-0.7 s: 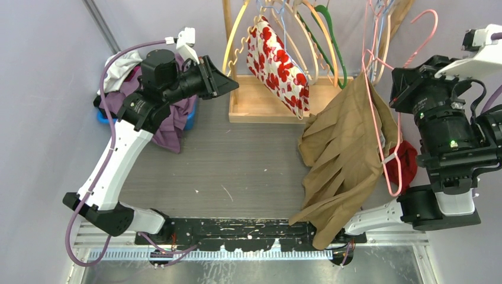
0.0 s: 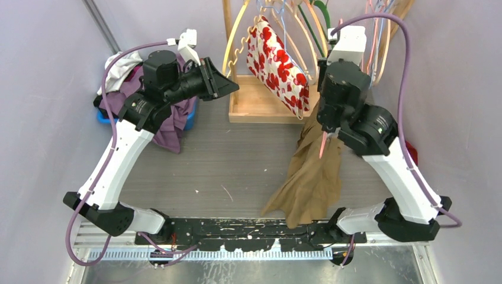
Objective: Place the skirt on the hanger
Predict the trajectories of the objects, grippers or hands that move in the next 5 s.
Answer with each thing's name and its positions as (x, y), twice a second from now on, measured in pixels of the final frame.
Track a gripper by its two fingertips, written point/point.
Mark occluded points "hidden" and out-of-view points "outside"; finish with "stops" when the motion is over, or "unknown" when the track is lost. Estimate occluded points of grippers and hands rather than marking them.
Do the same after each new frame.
brown pleated skirt: (313, 165) (318, 156) (320, 144) (322, 129) (322, 115) (322, 109) (322, 108) (322, 108) (322, 108) (322, 106) (321, 103)
pink wire hanger: (329, 94) (343, 85) (348, 73) (351, 58) (349, 45) (348, 40) (348, 41) (348, 42) (348, 44) (348, 45) (341, 45)
green hanger: (319, 39) (323, 42) (322, 42) (323, 44) (326, 41) (321, 39) (317, 37) (314, 35) (311, 33) stops
robot's left gripper: (235, 86)/(238, 85) (237, 86)/(240, 86) (235, 85)/(238, 85) (234, 82)/(237, 82) (232, 81)/(235, 80) (232, 81)/(235, 80) (231, 83)/(234, 82) (220, 85)/(224, 84) (206, 105)/(222, 102) (202, 124)/(220, 120) (199, 128)/(218, 124)
robot's right gripper: (338, 64)/(339, 64) (349, 64)/(350, 64) (344, 51)/(345, 51) (353, 30)/(354, 31) (354, 15)/(355, 15) (351, 11)/(351, 11) (342, 14)/(353, 17) (357, 36)/(377, 45) (347, 124)/(361, 135) (321, 146)/(326, 153) (319, 94)/(324, 100)

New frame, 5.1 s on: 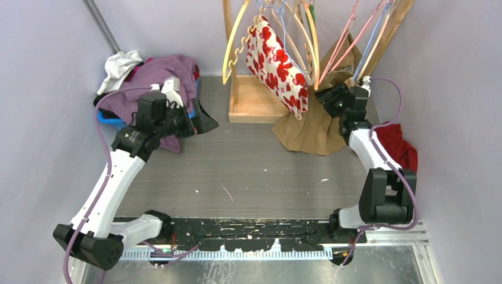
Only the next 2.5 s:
robot's left gripper: (198, 128)/(217, 123) (181, 139)/(203, 135) (166, 149)/(190, 149) (164, 145)/(187, 145) stops
robot's right gripper: (318, 93)/(324, 102) (326, 120)/(345, 131) (339, 141)/(360, 152) (344, 145)/(363, 159) (330, 143)/(350, 153) (316, 137)/(337, 140)

